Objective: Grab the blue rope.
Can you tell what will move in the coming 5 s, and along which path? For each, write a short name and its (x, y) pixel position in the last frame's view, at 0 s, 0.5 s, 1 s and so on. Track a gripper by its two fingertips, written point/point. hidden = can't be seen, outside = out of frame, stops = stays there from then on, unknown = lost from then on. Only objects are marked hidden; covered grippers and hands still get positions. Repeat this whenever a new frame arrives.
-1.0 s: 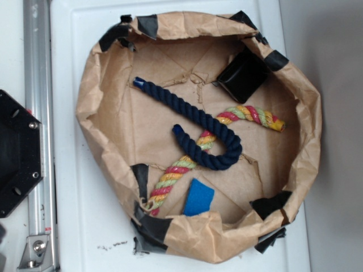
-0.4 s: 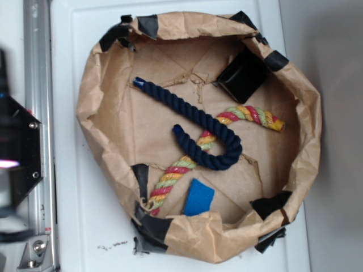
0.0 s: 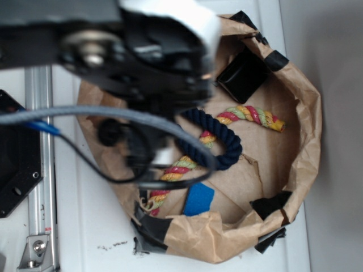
dark blue rope: (196, 126) hidden hidden (201, 125) (200, 127) hidden hidden (197, 137) stops
black robot gripper: (159, 157)/(164, 99) (190, 158)/(197, 104) (207, 163)/(214, 112) (215, 162)/(222, 119) (214, 165)/(221, 125) (199, 161)/(212, 120) (183, 169)/(196, 122) (174, 154)/(183, 108) (172, 136)/(177, 94) (177, 157)/(185, 117) (159, 197)/(173, 156)

